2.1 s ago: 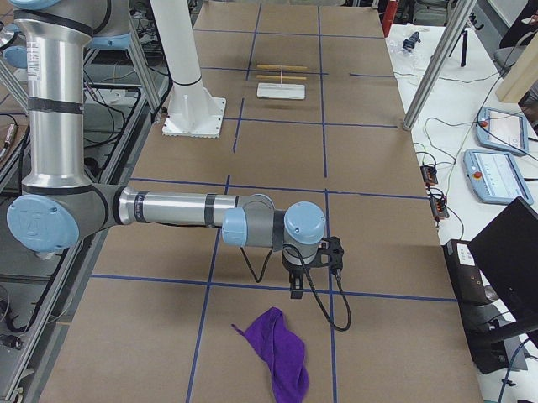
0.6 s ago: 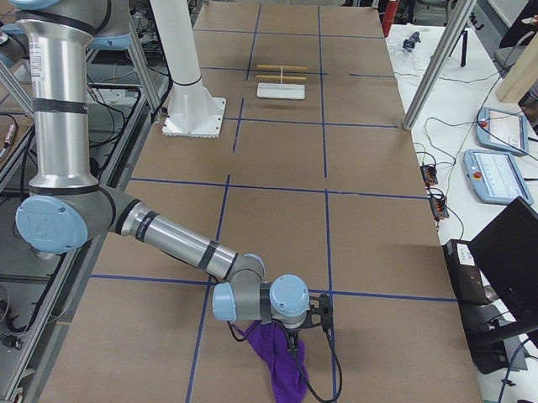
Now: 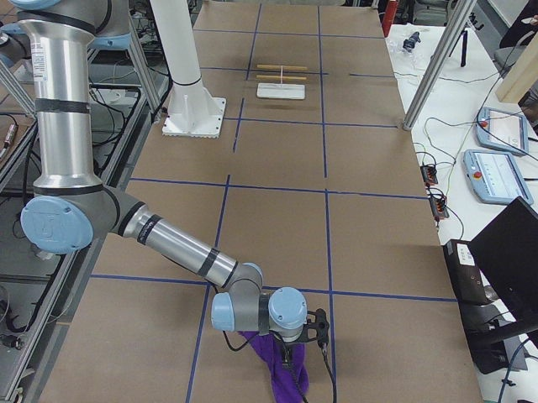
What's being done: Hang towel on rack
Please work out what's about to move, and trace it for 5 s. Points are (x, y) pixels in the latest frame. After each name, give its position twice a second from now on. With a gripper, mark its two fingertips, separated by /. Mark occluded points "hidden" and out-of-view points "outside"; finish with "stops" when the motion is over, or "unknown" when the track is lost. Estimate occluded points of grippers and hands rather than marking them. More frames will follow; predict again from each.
purple towel: (281, 351) (281, 351) (281, 351) (282, 351) (284, 352) (288, 352) (314, 299) (338, 245) (339, 183) (340, 121) (329, 101)
robot's left gripper: outside/(298, 0) outside/(299, 0) outside outside outside outside outside outside (327, 3)/(327, 8) (327, 26)/(334, 26) (314, 47)/(326, 44)
robot's right gripper: (285, 327)/(286, 359) (279, 327)/(281, 359) (275, 331)/(276, 362) (277, 333)/(278, 359) (283, 341)/(283, 343) (295, 328)/(295, 329) (312, 302)/(313, 303) (346, 223)/(346, 224) (359, 137)/(359, 137) (346, 99)/(346, 99) (325, 68)/(325, 68)

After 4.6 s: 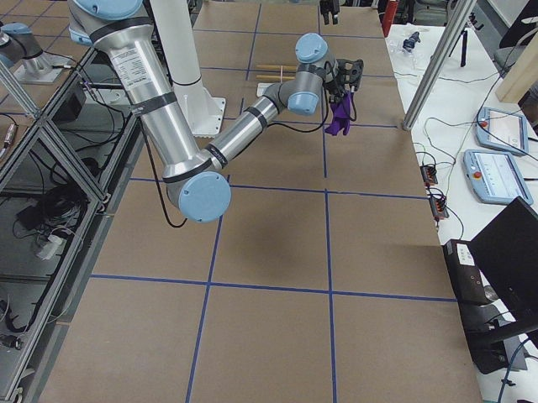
purple towel: (340, 114) (328, 100) (316, 86) (309, 79) (307, 78) (305, 78) (303, 77) (301, 78) stops
robot's left gripper: (326, 28)/(334, 28) (312, 50)/(325, 46) (302, 65)/(316, 60) (299, 66)/(314, 62) (300, 66)/(315, 62) (306, 62)/(321, 56) (306, 61)/(322, 55) (303, 63)/(319, 58) (301, 66)/(316, 61) (306, 65)/(309, 64) (309, 59)/(309, 59)
robot's right gripper: (344, 95)/(344, 95) (323, 65)/(323, 66) (313, 58)/(313, 58) (311, 54)/(311, 54) (307, 51)/(307, 51) (306, 53)/(306, 53) (304, 52)/(304, 53) (301, 50)/(301, 51) (301, 49)/(301, 49) (301, 48)/(301, 48) (299, 43)/(298, 49)

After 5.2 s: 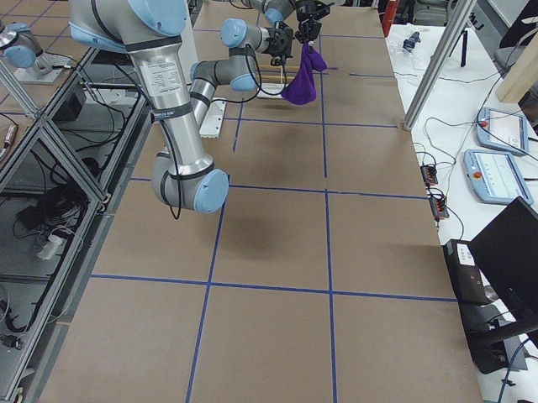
purple towel: (303, 78) (294, 81) (285, 84) (276, 87) (273, 84) (275, 78) (282, 69) (283, 67) (283, 69) (282, 81) (282, 81)
robot's left gripper: (309, 55)/(310, 55) (307, 49)/(308, 49) (297, 52)/(298, 52) (287, 61)/(287, 61) (279, 63)/(280, 63) (282, 50)/(283, 50) (290, 43)/(290, 43) (291, 43)/(291, 43) (291, 42)/(292, 43) (293, 31)/(294, 41) (305, 18)/(303, 29)
robot's right gripper: (294, 40)/(292, 56) (282, 67)/(280, 91) (288, 108)/(287, 129) (291, 130)/(289, 150) (285, 151)/(286, 168) (283, 156)/(285, 173) (283, 156)/(284, 175) (288, 158)/(286, 178) (294, 164)/(290, 185) (291, 185)/(293, 208) (281, 219)/(287, 246)

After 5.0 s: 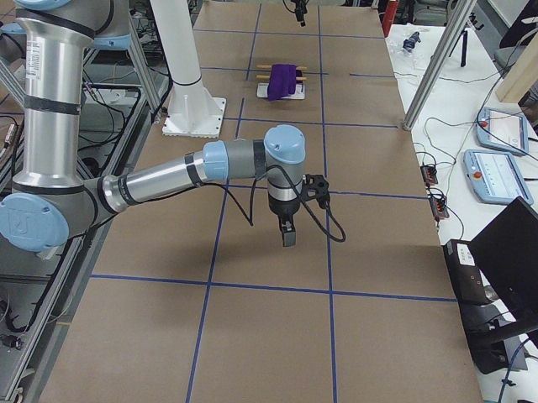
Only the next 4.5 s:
robot's left gripper: (304, 19)/(302, 30) (316, 3)/(313, 12) outside/(306, 5) outside/(303, 3) stops
robot's right gripper: (282, 217)/(287, 244) (279, 238)/(284, 268) (281, 237)/(286, 267) (279, 244)/(283, 274) (280, 245)/(283, 275) (282, 245)/(282, 276) (287, 261)/(285, 293) (289, 264)/(288, 295) (284, 257)/(285, 286) (284, 253)/(284, 283)

